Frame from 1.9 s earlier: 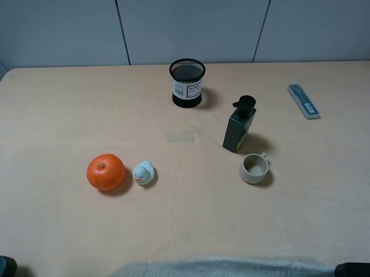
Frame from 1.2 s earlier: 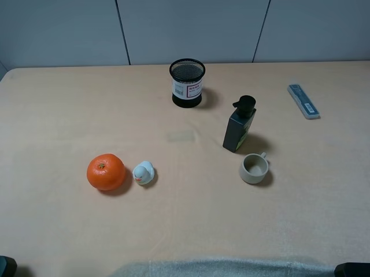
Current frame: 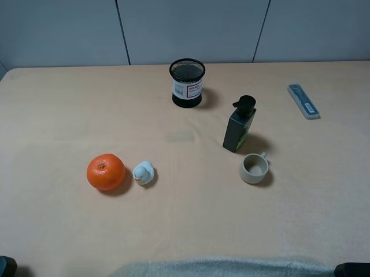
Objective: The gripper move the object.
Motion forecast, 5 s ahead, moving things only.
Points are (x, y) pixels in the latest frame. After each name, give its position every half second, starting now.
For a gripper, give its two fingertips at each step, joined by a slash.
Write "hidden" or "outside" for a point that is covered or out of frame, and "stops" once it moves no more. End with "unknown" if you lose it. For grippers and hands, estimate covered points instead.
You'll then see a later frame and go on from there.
black robot gripper: outside outside outside outside (306, 76)/(351, 74) (292, 89)/(331, 86) (287, 96)/(321, 93) (289, 97)/(322, 96) (285, 103)/(317, 103) (293, 104)/(308, 103) (296, 105)/(308, 103)

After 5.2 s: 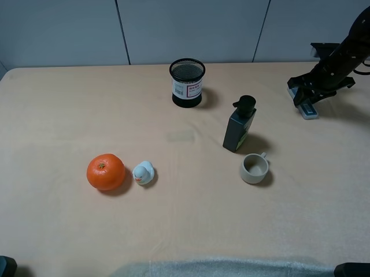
slim blue plastic case: (302, 102) (308, 93) (313, 85) (313, 73) (296, 54) (272, 38) (240, 32) (204, 30) (158, 42) (137, 60) (135, 74)
black robot gripper: (296, 105)/(309, 103) (301, 97)/(314, 95) (305, 89)/(320, 88) (305, 78)/(321, 77) (287, 60)/(305, 58) (263, 45)/(282, 42) (232, 40)/(251, 37) (197, 38)/(217, 34) (151, 50)/(170, 45) (129, 66)/(147, 61) (126, 78)/(143, 73)

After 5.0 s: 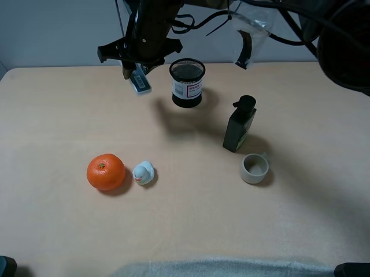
slim blue plastic case: (135, 76) (147, 81) (154, 88) (156, 92) (155, 93) (155, 98) stops
black mesh pen holder: (187, 83) (187, 83) (187, 83) (187, 83) (188, 82) (194, 79) (194, 80) stops
black robot gripper: (126, 78)/(142, 74) (138, 83)/(154, 80) (145, 91)/(160, 88) (147, 95)/(161, 91) (146, 95)/(162, 90) (135, 94)/(168, 84) (133, 93)/(167, 84) (128, 85)/(163, 77) (127, 77)/(165, 69) (133, 71)/(174, 61) (143, 66)/(190, 55)

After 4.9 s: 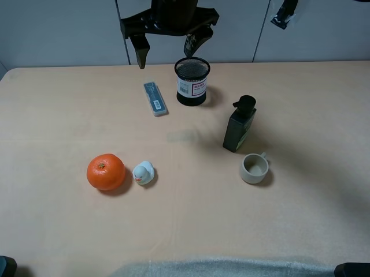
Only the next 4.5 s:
black robot gripper: (142, 69)/(188, 58) (148, 49)/(200, 39) (162, 33)/(219, 24) (220, 30)/(280, 21) (302, 39)/(369, 30) outside outside outside outside outside

